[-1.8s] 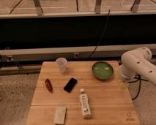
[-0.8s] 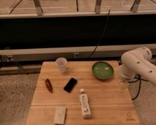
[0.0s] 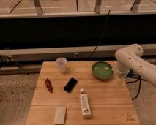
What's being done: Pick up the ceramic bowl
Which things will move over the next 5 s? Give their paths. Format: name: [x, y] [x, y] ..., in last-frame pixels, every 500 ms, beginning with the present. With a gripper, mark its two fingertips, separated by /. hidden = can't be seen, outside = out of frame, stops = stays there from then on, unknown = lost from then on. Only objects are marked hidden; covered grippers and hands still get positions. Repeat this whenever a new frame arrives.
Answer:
robot's right gripper: [118, 86]/[112, 69] [117, 85]/[110, 70] [116, 85]/[108, 70] [115, 86]/[107, 72] [115, 88]/[107, 74] [115, 89]/[107, 75] [116, 89]/[107, 76] [115, 89]/[108, 77] [115, 90]/[108, 78] [114, 89]/[108, 80] [113, 87]/[109, 81]

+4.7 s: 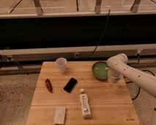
robot's right gripper: [115, 89]/[108, 80] [113, 86]/[110, 82] [111, 83]/[111, 82] [111, 82]/[110, 80] [114, 85]/[108, 77] [117, 86]/[107, 73] [116, 85]/[107, 74] [117, 87]/[107, 75] [114, 84]/[109, 78] [112, 82]/[110, 80] [113, 81]/[110, 78]

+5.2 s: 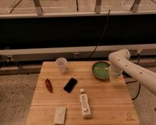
robot's right gripper: [114, 83]/[108, 77] [116, 85]/[106, 73] [115, 83]/[107, 74] [116, 85]/[106, 74] [113, 83]/[108, 77] [111, 80]/[110, 79] [112, 80]/[108, 76] [115, 84]/[105, 73] [116, 84]/[105, 73] [114, 82]/[106, 75] [113, 83]/[107, 77]

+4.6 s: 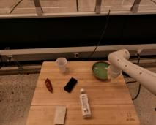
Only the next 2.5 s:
robot's right gripper: [113, 82]/[107, 76] [113, 83]/[107, 77] [111, 79]/[108, 77] [113, 82]/[106, 76] [116, 84]/[104, 73] [115, 83]/[104, 74]

